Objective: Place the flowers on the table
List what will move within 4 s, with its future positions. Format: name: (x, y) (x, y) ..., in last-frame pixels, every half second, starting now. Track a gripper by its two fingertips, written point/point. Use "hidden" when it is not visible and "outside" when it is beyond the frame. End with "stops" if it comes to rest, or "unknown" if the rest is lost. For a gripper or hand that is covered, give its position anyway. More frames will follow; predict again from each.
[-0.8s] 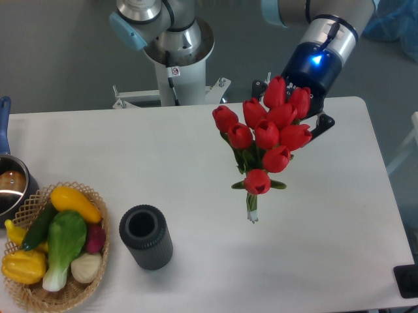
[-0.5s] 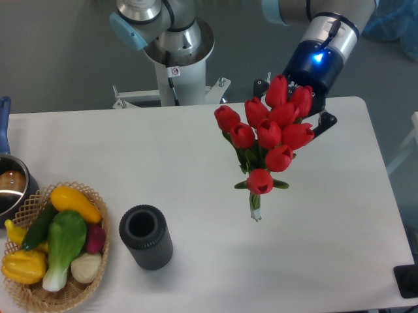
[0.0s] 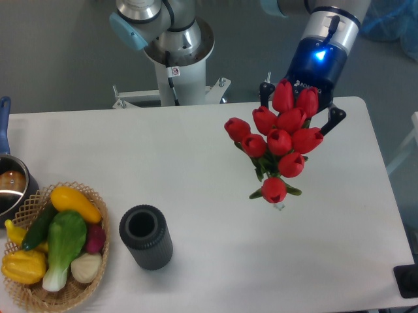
red tulip bouquet: (276, 142) (276, 158) (270, 174) (250, 192) (238, 213) (233, 219) (230, 222) stops
gripper: (288, 162)/(267, 153) (307, 160)/(287, 156) (291, 158)/(274, 156) (264, 184)/(249, 180) (254, 209)/(239, 203) (247, 215)/(232, 209) (241, 221)/(225, 214) (271, 230)/(234, 216) (305, 205)/(260, 196)

